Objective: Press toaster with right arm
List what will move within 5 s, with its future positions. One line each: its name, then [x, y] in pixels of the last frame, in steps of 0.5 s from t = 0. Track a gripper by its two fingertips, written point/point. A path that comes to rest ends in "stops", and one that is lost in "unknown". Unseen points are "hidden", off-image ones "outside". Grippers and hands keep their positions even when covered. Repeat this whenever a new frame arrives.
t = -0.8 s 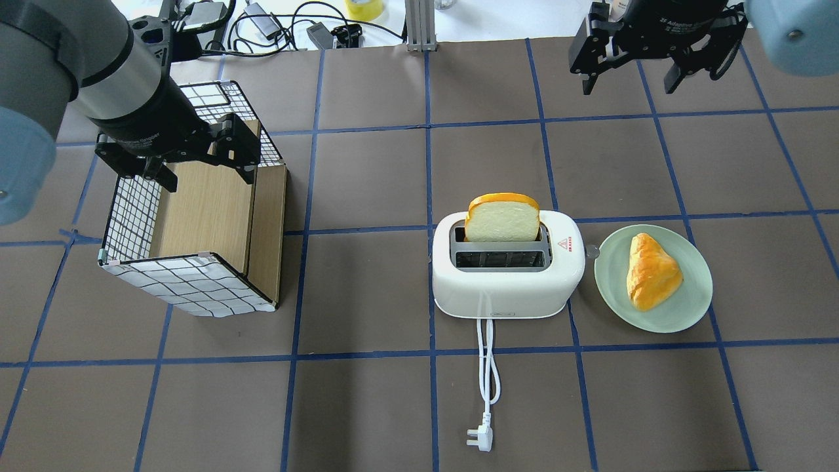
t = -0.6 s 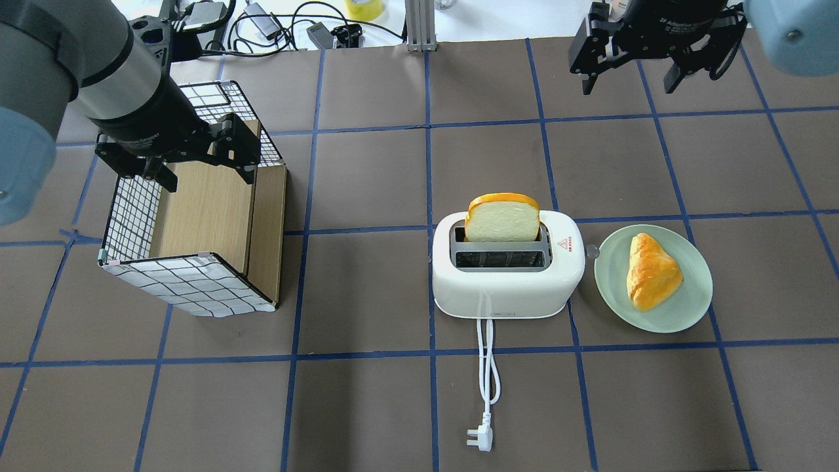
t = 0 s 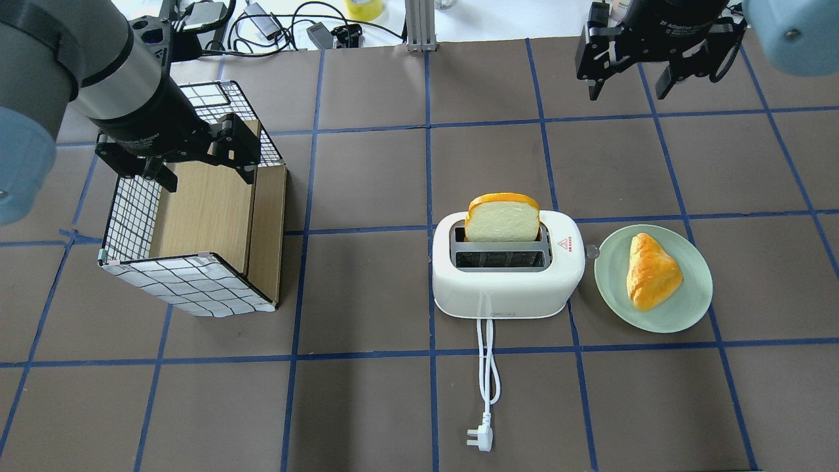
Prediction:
robot's right gripper: [593, 96]/[655, 95] [608, 150]/[621, 150] [610, 206]/[610, 206] [605, 238]/[605, 238] [591, 254]/[591, 254] [592, 262]/[592, 262] [589, 264]/[589, 264] [586, 261]/[586, 261] [592, 249]/[593, 249] stops

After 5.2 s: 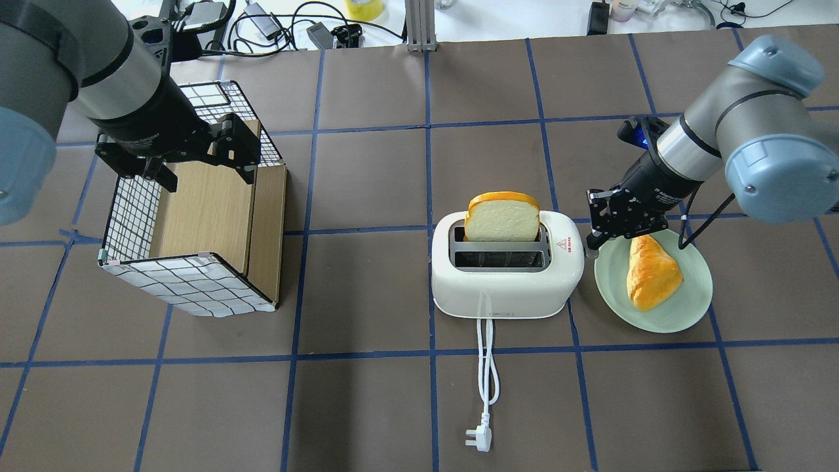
slice of bread: [502, 223] [503, 228] [506, 231] [506, 235] [503, 239] [501, 243] [501, 243] [502, 226] stops
robot's right gripper: [591, 245]/[591, 245] [589, 251]/[589, 251] [593, 252]/[593, 252] [592, 254]/[592, 254] [588, 256]/[588, 256] [585, 257]/[585, 257] [582, 259]/[583, 259] [599, 243]/[600, 243] [640, 168]/[676, 174] [616, 107]/[691, 111] [602, 86]/[680, 88]

